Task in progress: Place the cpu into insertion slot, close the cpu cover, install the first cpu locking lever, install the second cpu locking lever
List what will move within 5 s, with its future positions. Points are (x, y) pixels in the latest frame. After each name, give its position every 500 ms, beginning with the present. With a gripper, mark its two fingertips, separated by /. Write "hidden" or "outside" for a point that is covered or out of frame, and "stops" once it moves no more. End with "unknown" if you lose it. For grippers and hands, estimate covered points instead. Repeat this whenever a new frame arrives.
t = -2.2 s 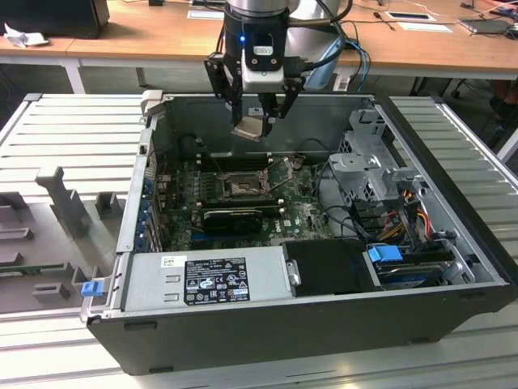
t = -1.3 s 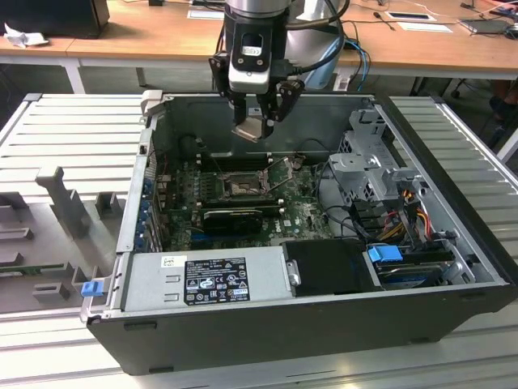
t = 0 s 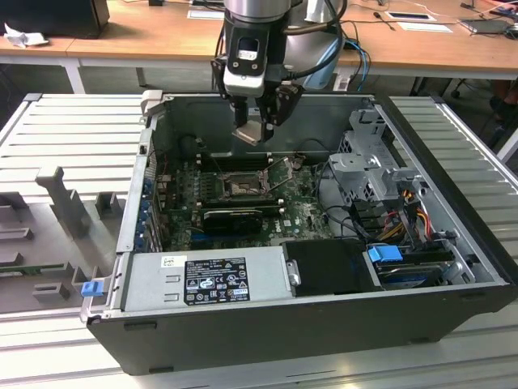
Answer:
square silver CPU: (252, 133) (252, 134) (253, 134) (253, 135) (253, 136) (254, 137) (254, 139) (254, 141) (254, 143) (254, 146) (254, 151)
gripper: (265, 140)/(243, 128) (265, 141)/(244, 128) (264, 142)/(245, 128) (264, 143)/(247, 129) (264, 146)/(249, 130) (263, 148)/(251, 132) (262, 149)/(252, 132) (262, 151)/(252, 134) (262, 153)/(252, 136) (261, 156)/(252, 139) (261, 159)/(252, 142)

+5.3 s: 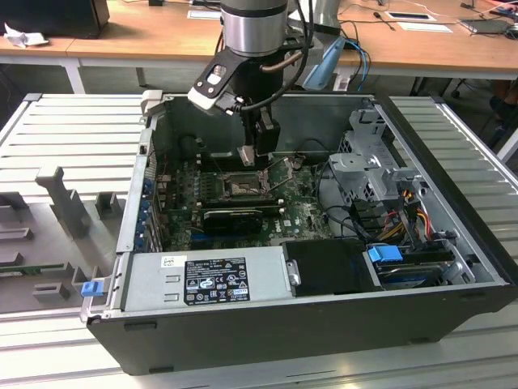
square silver CPU: (254, 155) (254, 156) (254, 157) (254, 159) (254, 160) (254, 162) (253, 164) (253, 166) (253, 167) (253, 170) (252, 173)
gripper: (260, 164)/(252, 147) (260, 167)/(253, 150) (259, 169)/(253, 151) (258, 170)/(254, 152) (258, 172)/(254, 154) (258, 173)/(254, 156) (258, 175)/(254, 158) (258, 177)/(253, 160) (258, 179)/(253, 161) (257, 182)/(253, 164) (256, 185)/(253, 168)

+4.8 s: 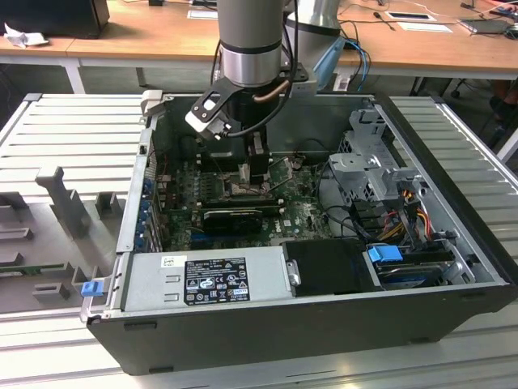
square silver CPU: (252, 173) (252, 174) (252, 175) (252, 175) (251, 174) (250, 175) (247, 177) (245, 179) stops
gripper: (256, 184)/(253, 167) (256, 186)/(253, 169) (256, 186)/(253, 169) (256, 186)/(252, 169) (254, 184)/(251, 168) (253, 185)/(250, 169) (248, 187)/(245, 171) (246, 190)/(244, 173) stops

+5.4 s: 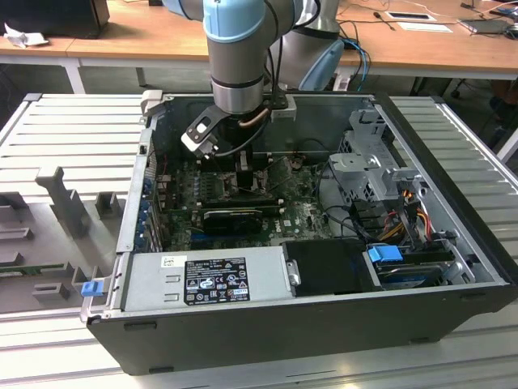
metal CPU socket cover: (278, 173) (270, 173) (265, 173) stops
gripper: (245, 194)/(243, 178) (245, 194)/(243, 178) (245, 195)/(243, 176) (245, 193)/(243, 174) (244, 185)/(244, 178) (244, 181)/(244, 180) (244, 179)/(244, 179) (245, 179)/(245, 179) (252, 179)/(252, 179) stops

